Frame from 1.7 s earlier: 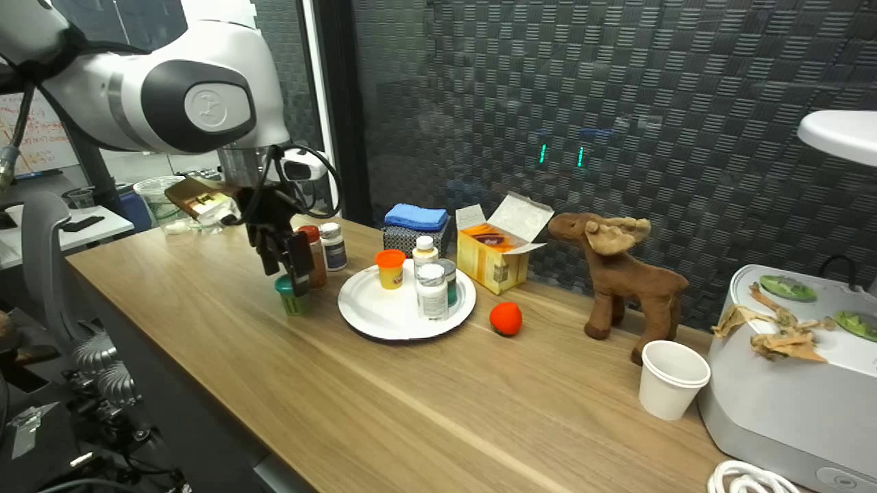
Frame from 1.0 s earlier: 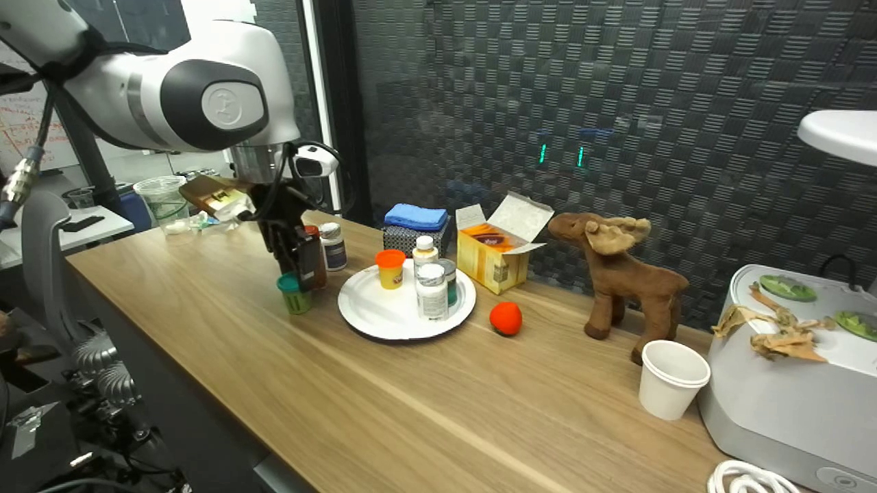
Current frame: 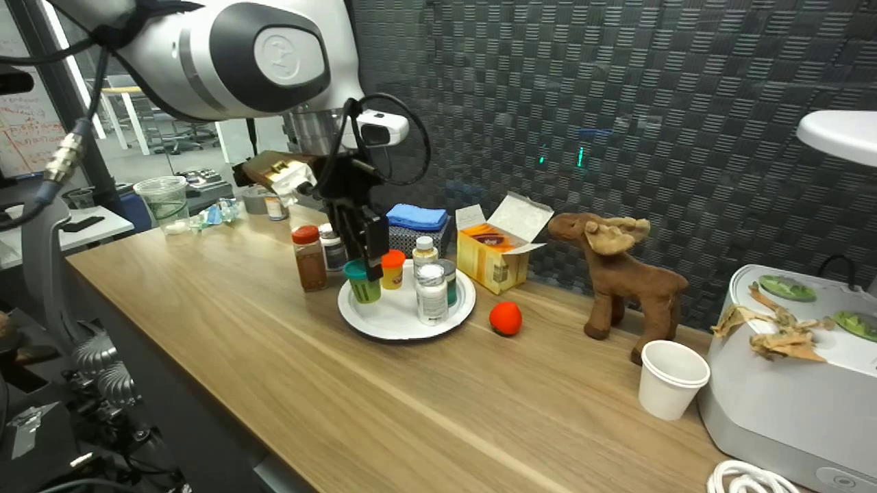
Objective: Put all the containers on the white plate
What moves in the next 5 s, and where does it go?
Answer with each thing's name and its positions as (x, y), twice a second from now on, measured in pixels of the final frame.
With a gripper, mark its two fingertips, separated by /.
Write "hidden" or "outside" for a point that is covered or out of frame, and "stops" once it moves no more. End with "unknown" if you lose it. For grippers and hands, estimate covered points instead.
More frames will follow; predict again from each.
green tub with teal lid: (363, 281) (379, 292) (395, 302) (403, 307) stops
gripper: (376, 277)/(359, 266) (409, 298)/(394, 284) (413, 309)/(399, 291) (411, 298)/(386, 270) (370, 244)/(351, 219) (337, 221)/(324, 201) (322, 224)/(309, 205) (322, 233)/(309, 214) (316, 239)/(304, 221) (307, 247)/(293, 226) (311, 244)/(301, 230)

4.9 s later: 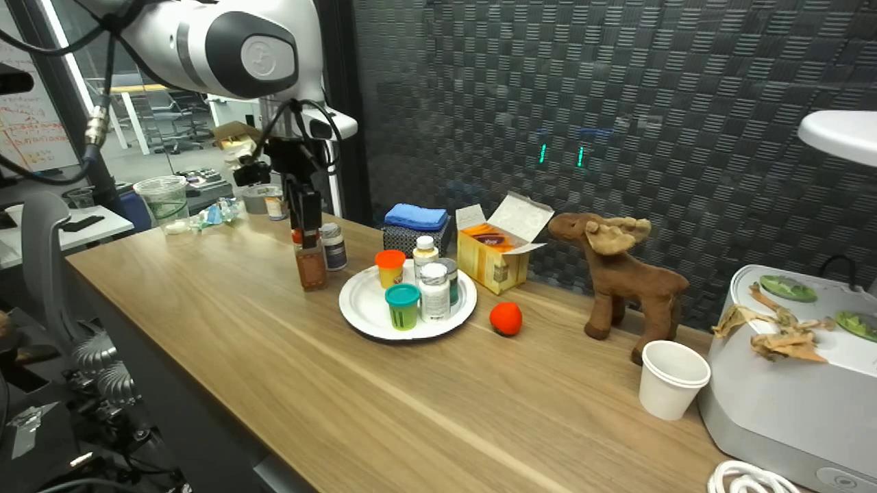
spice jar with red lid: (310, 257) (311, 243) (313, 228) (332, 234) (362, 255) (392, 259) (407, 266) stops
gripper: (310, 246)/(298, 229) (312, 241)/(304, 230) (311, 212)/(304, 202) (333, 220)/(326, 208) (364, 246)/(358, 232) (393, 245)/(386, 230) (410, 255)/(403, 240) (414, 253)/(403, 232) (387, 189)/(370, 170) (346, 214)/(328, 199) (339, 229)/(320, 215)

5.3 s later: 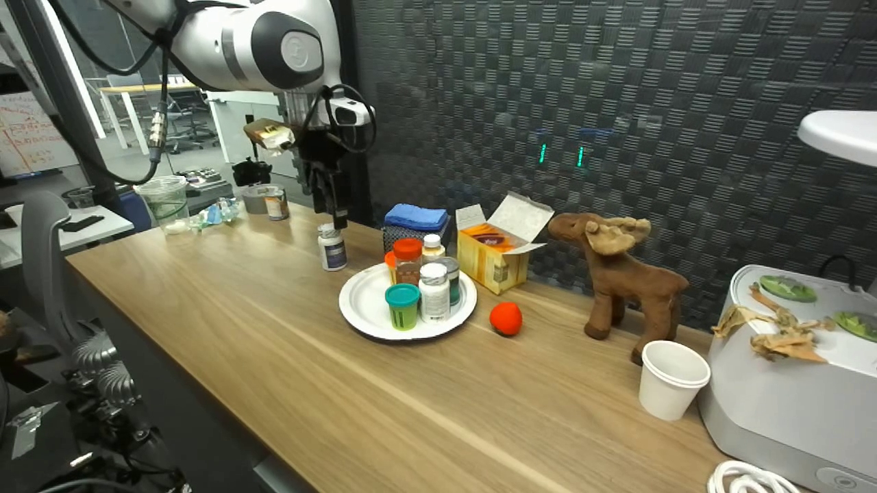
white bottle with dark blue label: (332, 246) (332, 246) (335, 245) (343, 215) (372, 227) (381, 250) (376, 264) (380, 278) (384, 273) stops
gripper: (341, 227)/(322, 213) (340, 241)/(322, 227) (339, 238)/(330, 231) (344, 207)/(335, 200) (370, 213)/(361, 203) (382, 246)/(374, 233) (377, 258)/(369, 245) (383, 275)/(375, 261) (391, 267)/(383, 254) (382, 268)/(366, 247) (415, 217)/(397, 188)

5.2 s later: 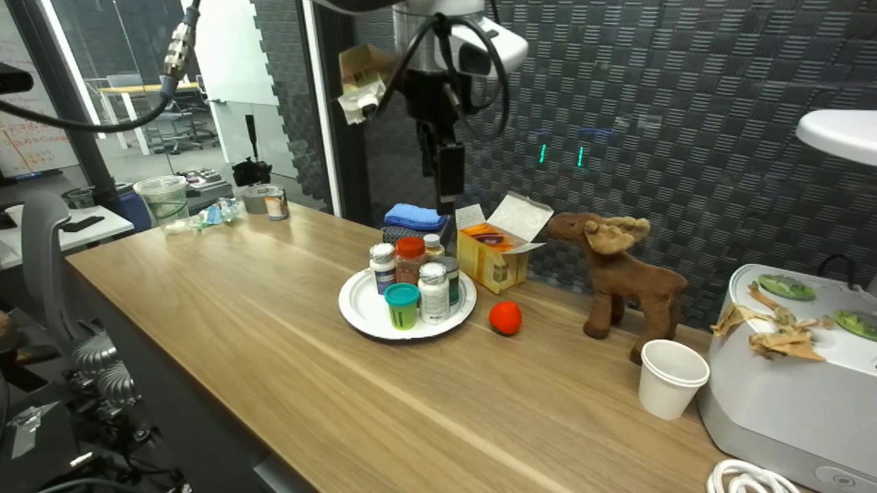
red ball-shaped toy fruit: (506, 319) (506, 319) (506, 319) (506, 319) (506, 319) (502, 300) (498, 281) (480, 268) (434, 265) (387, 263) (361, 268)
gripper: (444, 213)/(429, 179) (499, 265)/(490, 220) (516, 295)/(512, 249) (512, 319)/(510, 275) (503, 335)/(502, 293) (503, 330)/(502, 308) (520, 314)/(519, 291) (467, 281)/(467, 258) (405, 262)/(403, 240) (372, 270)/(369, 247) (350, 290)/(346, 268)

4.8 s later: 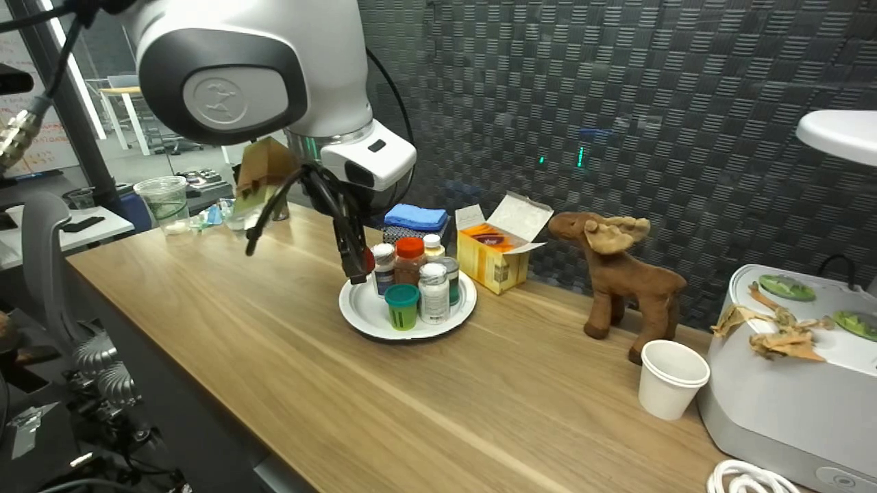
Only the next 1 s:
red ball-shaped toy fruit: (359, 262) (365, 278) (370, 294)
gripper: (359, 281)/(354, 259) (347, 300)/(342, 279) (363, 301)/(356, 281)

